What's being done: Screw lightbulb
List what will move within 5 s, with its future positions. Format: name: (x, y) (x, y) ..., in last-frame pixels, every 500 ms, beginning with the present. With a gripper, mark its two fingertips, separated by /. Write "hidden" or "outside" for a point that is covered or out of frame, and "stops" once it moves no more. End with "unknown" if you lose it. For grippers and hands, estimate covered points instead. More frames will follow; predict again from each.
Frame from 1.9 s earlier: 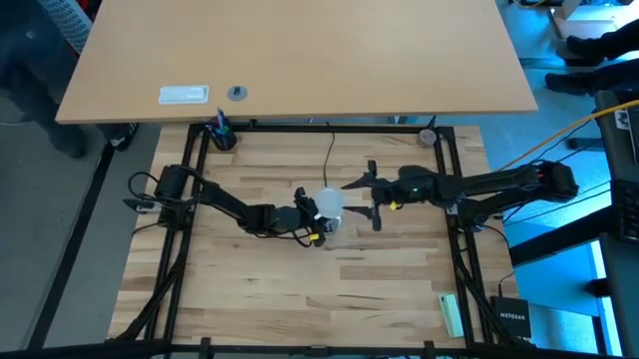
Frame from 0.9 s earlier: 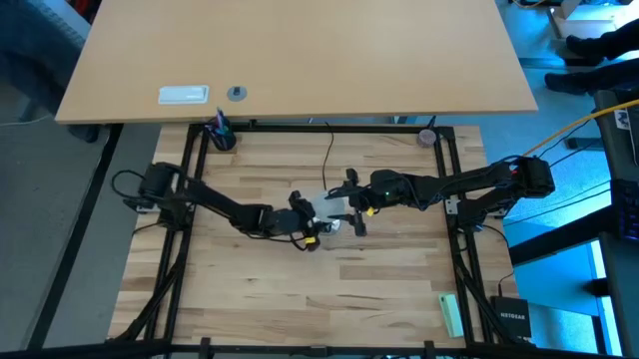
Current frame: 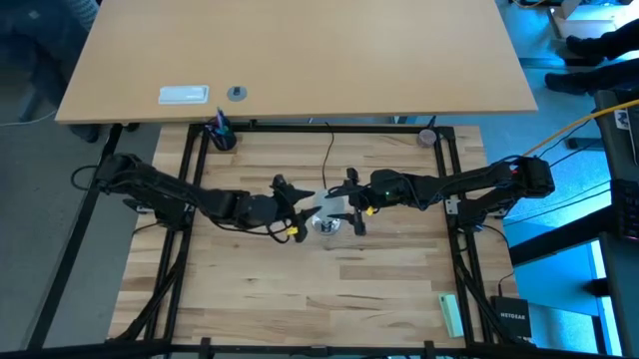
robot's right gripper: (328, 216)/(327, 199) (328, 216)/(327, 199) (343, 197)/(344, 179) (357, 214)/(359, 198) (342, 216)/(347, 203) (351, 240)/(355, 226) (330, 224)/(338, 212) (318, 218)/(328, 206) stops

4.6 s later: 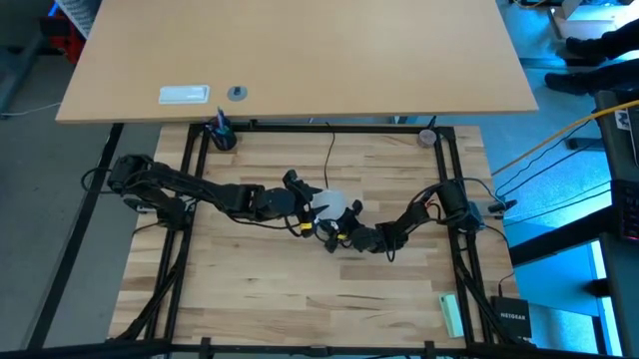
white light bulb: (329, 205) (329, 205) (329, 205) (329, 205) (329, 204) (329, 202) (331, 202) (329, 211) (323, 220) stops
round lamp base with cord: (327, 220) (327, 220) (327, 220) (327, 220) (327, 220) (326, 218) (328, 219) (326, 226) (321, 234) stops
robot's left gripper: (320, 191)/(326, 205) (314, 183)/(321, 201) (305, 197)/(313, 213) (312, 215)/(319, 229) (321, 202)/(330, 215) (325, 200)/(333, 213) (329, 209)/(332, 216) (327, 207)/(330, 216) (327, 230)/(326, 239) (323, 231)/(323, 240) (319, 225)/(320, 234)
robot's right gripper: (320, 216)/(327, 208) (320, 216)/(327, 208) (320, 217)/(327, 208) (319, 218)/(326, 209) (319, 217)/(326, 208) (319, 217)/(326, 208) (319, 218)/(326, 209) (316, 219)/(321, 209) (303, 244)/(304, 231) (311, 243)/(314, 231) (314, 234)/(319, 223)

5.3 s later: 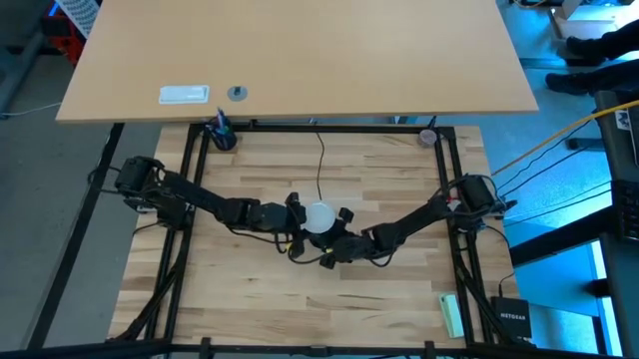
white light bulb: (318, 217) (323, 218) (323, 217) (323, 217) (323, 217) (324, 221) (318, 239) (309, 259) (306, 256) (304, 253) (301, 236)
round lamp base with cord: (318, 232) (323, 233) (323, 233) (323, 233) (323, 233) (322, 236) (316, 252) (307, 271) (305, 267) (304, 263) (304, 249)
robot's left gripper: (320, 224)/(321, 232) (325, 224)/(326, 232) (323, 223)/(325, 231) (324, 223)/(326, 231) (324, 223)/(326, 231) (325, 225)/(326, 233) (321, 243)/(319, 252) (314, 267)/(308, 275) (314, 254)/(303, 270) (300, 244)/(291, 261) (295, 231)/(295, 247)
robot's right gripper: (313, 233)/(318, 222) (316, 231)/(322, 221) (316, 232)/(323, 219) (318, 235)/(326, 220) (317, 231)/(323, 221) (315, 233)/(319, 223) (309, 259)/(308, 247) (301, 285)/(297, 271) (299, 276)/(297, 262) (297, 271)/(296, 257) (296, 252)/(298, 239)

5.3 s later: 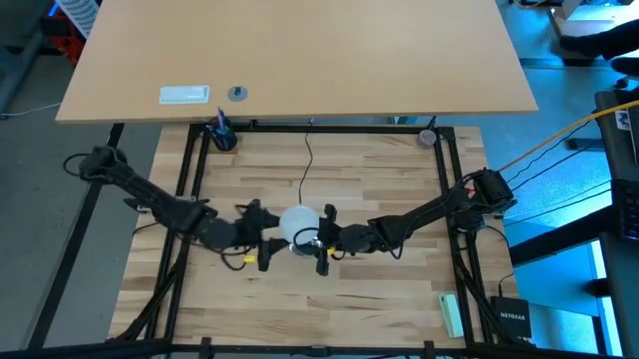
white light bulb: (300, 225) (300, 225) (300, 226) (301, 227) (302, 234) (303, 246) (304, 257) (304, 237) (304, 217) (303, 215) (303, 236)
round lamp base with cord: (304, 240) (304, 240) (304, 241) (304, 241) (305, 247) (305, 257) (305, 266) (305, 249) (306, 231) (306, 229) (306, 247)
robot's left gripper: (292, 223)/(295, 239) (295, 227)/(303, 244) (298, 217)/(309, 231) (303, 217)/(310, 227) (311, 244)/(313, 254) (317, 267)/(312, 278) (308, 251)/(300, 272) (293, 235)/(292, 256) (297, 217)/(308, 235) (302, 201)/(315, 217) (311, 228)/(314, 238)
robot's right gripper: (296, 243)/(298, 231) (295, 243)/(298, 230) (296, 242)/(298, 230) (296, 242)/(299, 230) (298, 266)/(297, 252) (305, 286)/(300, 272) (301, 275)/(298, 261) (298, 251)/(299, 238) (297, 224)/(301, 212) (297, 225)/(301, 212) (296, 248)/(296, 234)

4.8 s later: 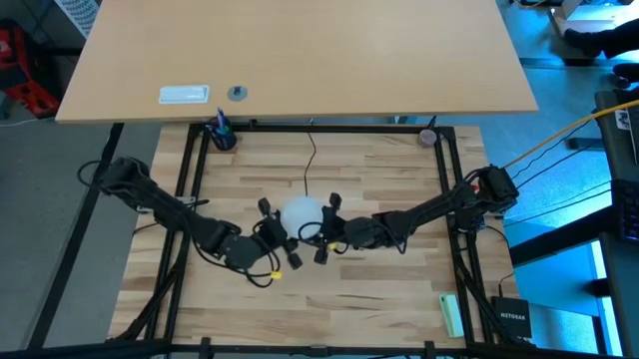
white light bulb: (303, 217) (304, 264) (305, 241) (306, 219) (308, 201) (308, 198) (308, 228) (306, 257) (308, 248) (309, 230) (310, 212)
round lamp base with cord: (306, 230) (307, 271) (308, 251) (309, 231) (311, 217) (311, 214) (309, 238) (308, 263) (310, 253) (311, 238) (313, 223)
robot's left gripper: (307, 212)/(313, 221) (314, 267)/(310, 277) (313, 257)/(305, 274) (291, 232)/(289, 253) (295, 197)/(305, 213) (309, 190)/(320, 205) (314, 213)/(317, 224) (315, 263)/(309, 274) (297, 232)/(291, 257) (267, 187)/(280, 204) (303, 197)/(317, 216)
robot's right gripper: (296, 228)/(300, 216) (305, 283)/(300, 270) (304, 279)/(300, 266) (299, 240)/(301, 227) (302, 208)/(308, 197) (302, 209)/(308, 197) (300, 235)/(303, 221) (308, 287)/(302, 273) (302, 261)/(301, 247) (304, 222)/(309, 209) (303, 211)/(309, 199)

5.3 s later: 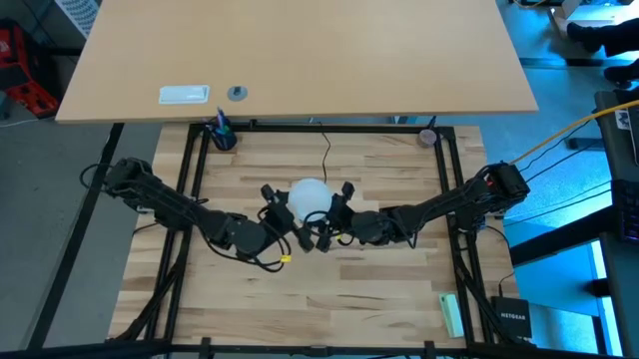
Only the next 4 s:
white light bulb: (310, 201) (308, 233) (307, 254) (307, 233) (307, 213) (308, 204) (310, 211) (310, 237) (309, 257)
round lamp base with cord: (313, 214) (310, 240) (308, 258) (310, 241) (312, 223) (313, 216) (313, 221) (311, 244) (309, 261)
robot's left gripper: (308, 188)/(323, 206) (316, 211)/(320, 221) (318, 262)/(314, 273) (309, 236)/(302, 260) (298, 222)/(298, 245) (306, 196)/(319, 217) (313, 192)/(322, 206) (322, 240)/(320, 252) (322, 254)/(315, 269)
robot's right gripper: (303, 211)/(309, 199) (299, 231)/(301, 217) (308, 281)/(301, 267) (300, 259)/(299, 244) (303, 214)/(309, 202) (305, 211)/(311, 199) (306, 211)/(312, 199) (301, 263)/(298, 248) (307, 277)/(301, 263)

